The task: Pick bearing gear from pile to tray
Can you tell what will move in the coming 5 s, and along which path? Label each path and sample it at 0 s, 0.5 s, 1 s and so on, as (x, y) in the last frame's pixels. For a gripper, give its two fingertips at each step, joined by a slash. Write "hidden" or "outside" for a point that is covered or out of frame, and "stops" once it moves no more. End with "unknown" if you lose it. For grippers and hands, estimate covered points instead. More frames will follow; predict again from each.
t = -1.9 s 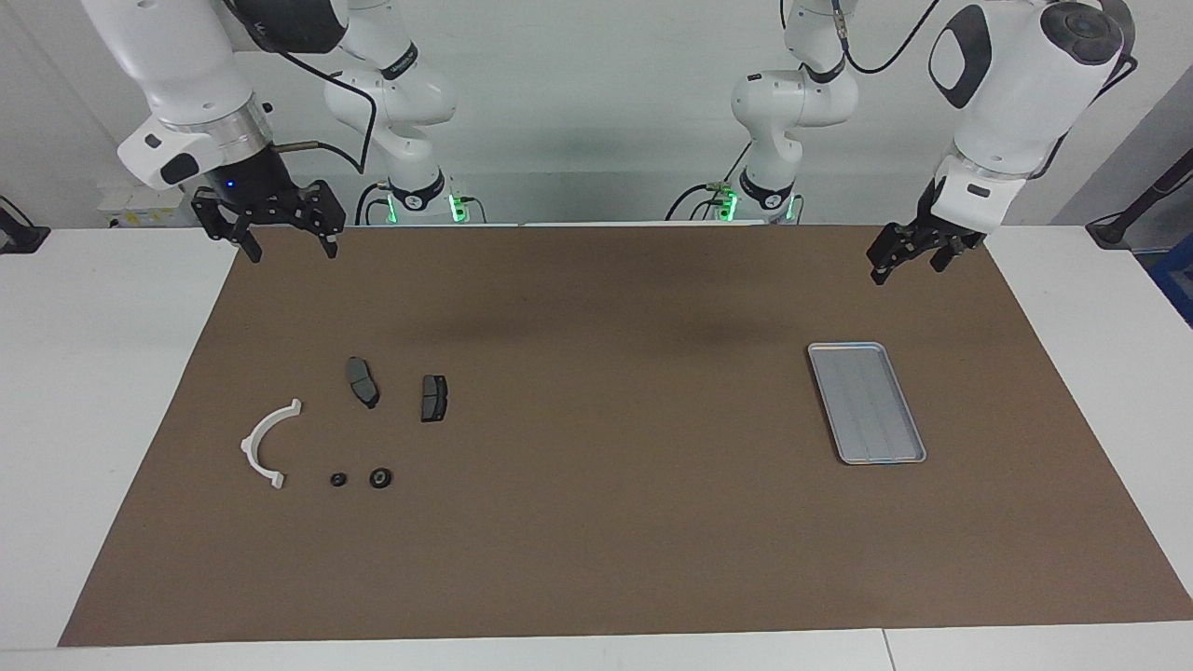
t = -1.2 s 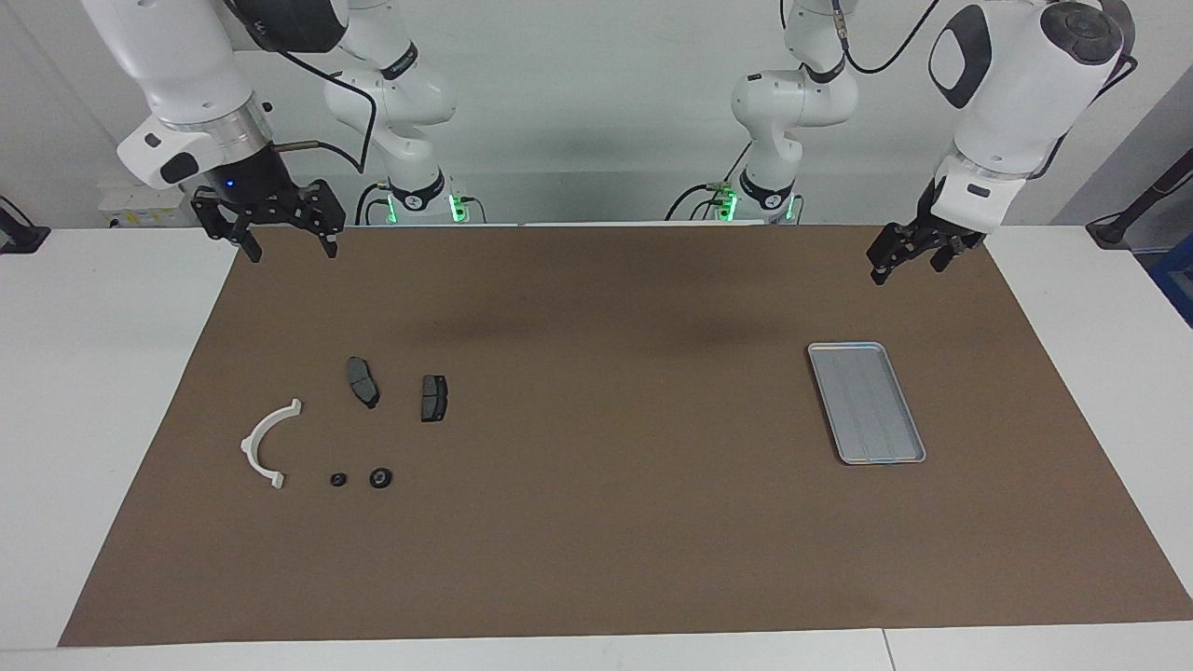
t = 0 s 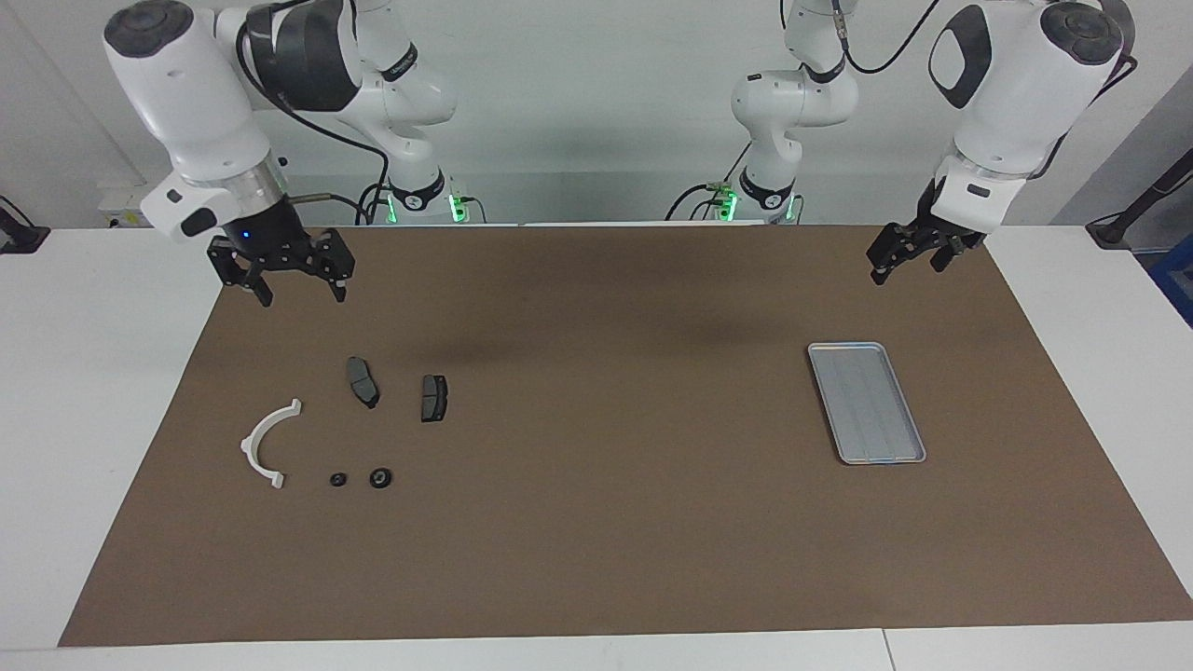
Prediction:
larger black bearing gear: (380, 477) (380, 477) (380, 477) (380, 477) (380, 477) (380, 477) (380, 477) (381, 470) (391, 442) (553, 360) (663, 337)
robot's right gripper: (270, 299)/(338, 295) (320, 398)/(380, 394) (347, 452)/(402, 454) (366, 468)/(419, 471) (349, 477)/(403, 481) (352, 479)/(401, 484) (357, 479)/(398, 483) (367, 478)/(387, 480) (393, 417)/(416, 419) (563, 336)/(582, 345) (661, 327)/(679, 336)

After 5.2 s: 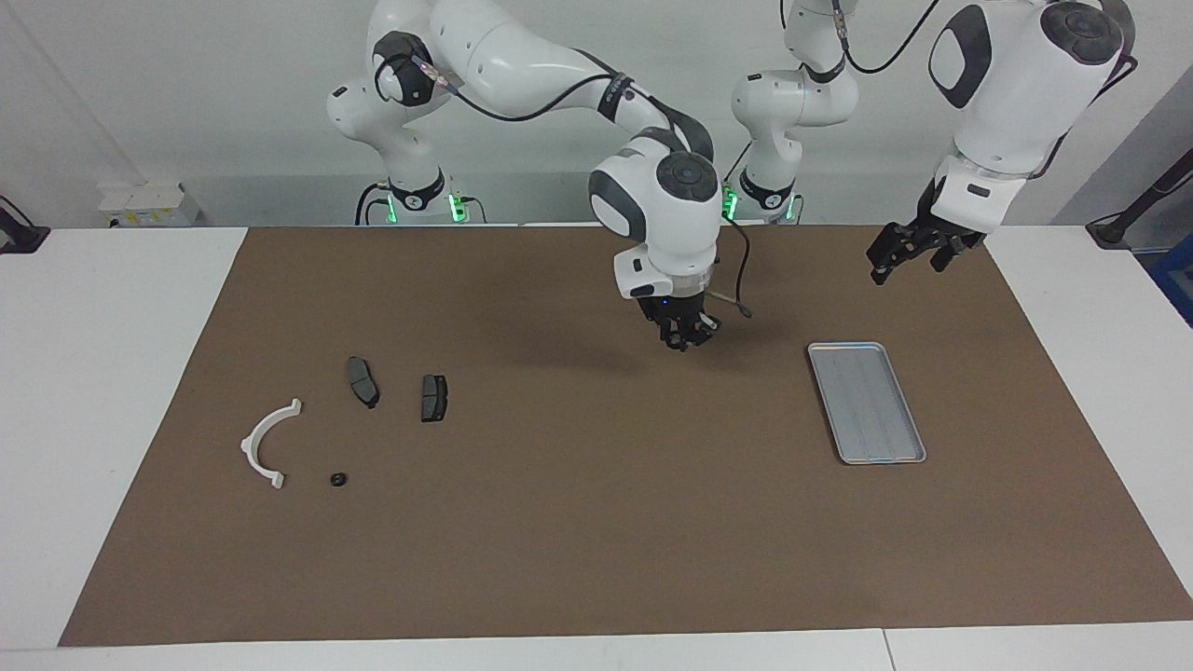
larger black bearing gear: (680, 343) (673, 384) (667, 386) stops
robot's left gripper: (882, 279)/(937, 266) (882, 279)/(937, 266) (882, 279)/(937, 266) (882, 279)/(937, 266) (882, 279)/(937, 266) (881, 279)/(936, 266) (862, 280)/(916, 268) (729, 338)/(776, 321) (651, 393)/(694, 373) (639, 398)/(681, 379) (646, 396)/(676, 383)
robot's right gripper: (668, 352)/(685, 361) (661, 383)/(677, 392) (654, 382)/(672, 393) (555, 364)/(608, 385) (342, 424)/(408, 419) (315, 463)/(376, 453) (303, 481)/(360, 472) (307, 485)/(364, 475) stops

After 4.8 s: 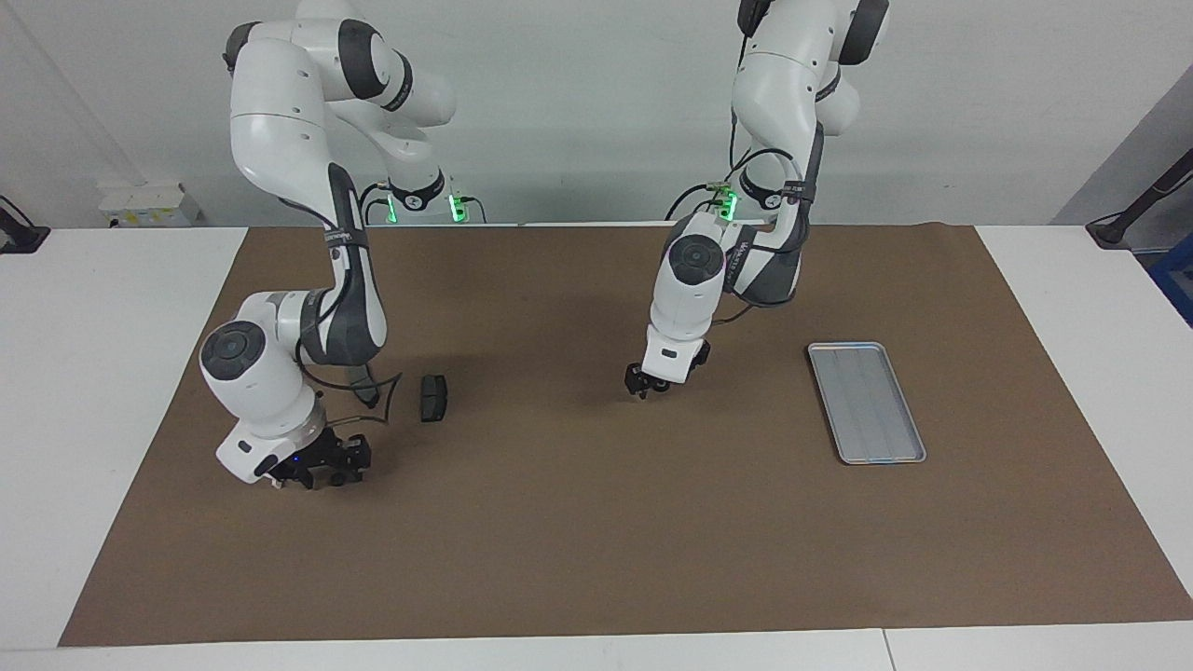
larger black bearing gear: (660, 384) (660, 384) (656, 385) (668, 384) (742, 367) (818, 358) (848, 361) stops
smaller black bearing gear: (337, 479) (337, 479) (337, 479) (336, 467) (356, 398) (493, 339) (638, 342) (649, 378) (648, 387) stops
robot's left gripper: (642, 397)/(680, 380) (646, 396)/(675, 382) (647, 395)/(668, 385) (661, 392)/(676, 384) (776, 364)/(793, 358) (854, 366)/(871, 363) (847, 366)/(864, 363) (844, 369)/(861, 366) (840, 371)/(857, 368) (833, 373)/(873, 367) (752, 376)/(784, 365)
robot's right gripper: (311, 484)/(358, 477) (320, 484)/(352, 479) (330, 483)/(344, 481) (330, 472)/(344, 470) (348, 373)/(365, 372) (549, 301)/(563, 305) (627, 338)/(640, 344) (643, 382)/(654, 387) (638, 387)/(649, 393) (622, 384)/(647, 397) (510, 380)/(569, 391)

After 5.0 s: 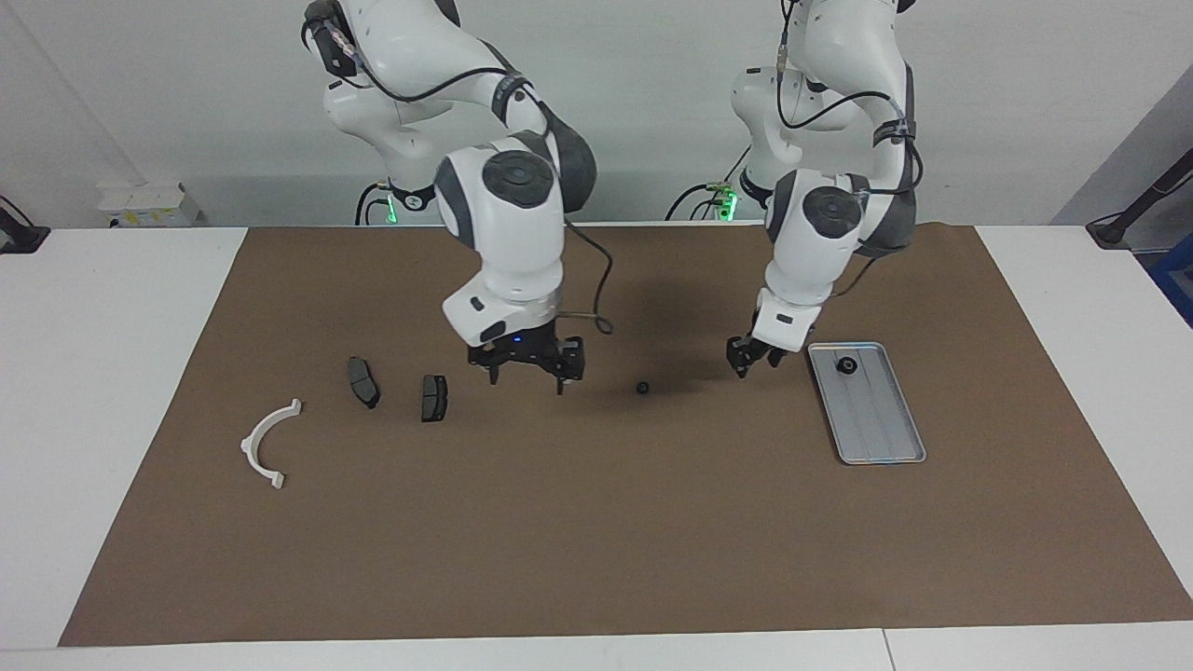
smaller black bearing gear: (643, 388) (643, 388) (643, 388) (642, 388) (647, 388) (731, 394) (850, 405) (867, 412) stops
robot's left gripper: (745, 376)/(776, 365) (633, 392)/(659, 380) (635, 397)/(657, 386) (630, 395)/(652, 384) (636, 392)/(646, 387) (727, 399)/(738, 393) (868, 412)/(879, 408) (865, 419)/(876, 416) stops
robot's right gripper: (498, 381)/(558, 390) (324, 379)/(395, 374) (277, 345)/(352, 340) (262, 282)/(338, 278) (269, 237)/(340, 232) (267, 245)/(336, 240) stops

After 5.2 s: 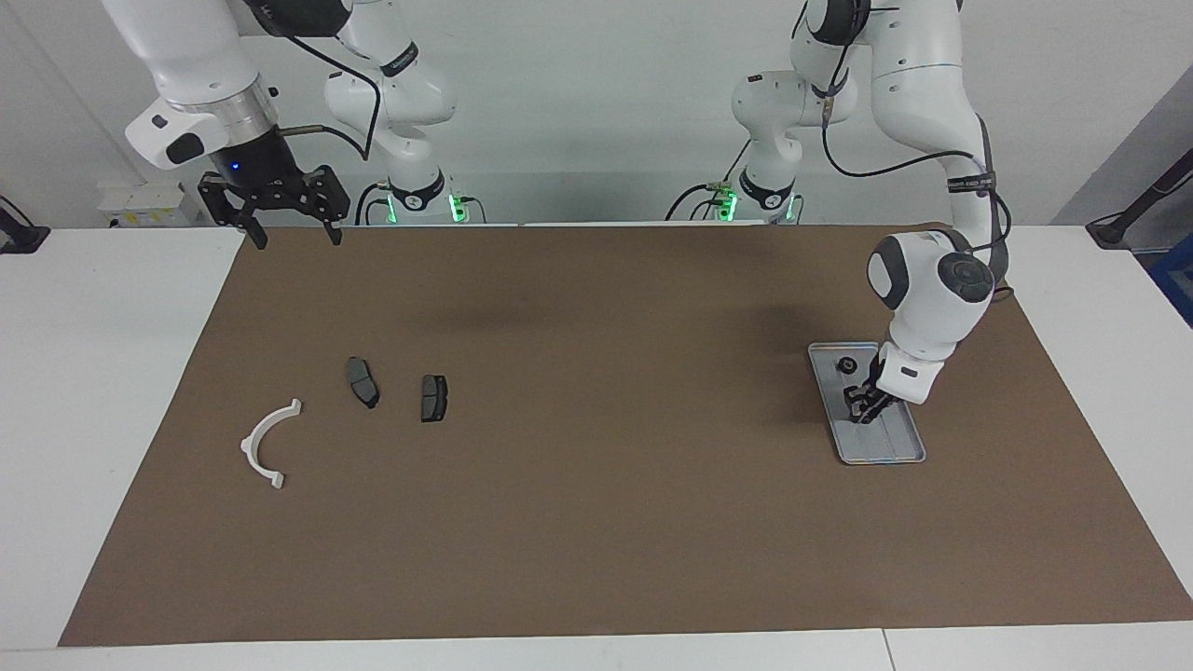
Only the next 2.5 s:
robot's left gripper: (858, 419)/(874, 415) (864, 397)/(910, 384) (900, 290)/(951, 276) (902, 281)/(954, 267) (904, 297)/(956, 284) (907, 296)/(960, 283)

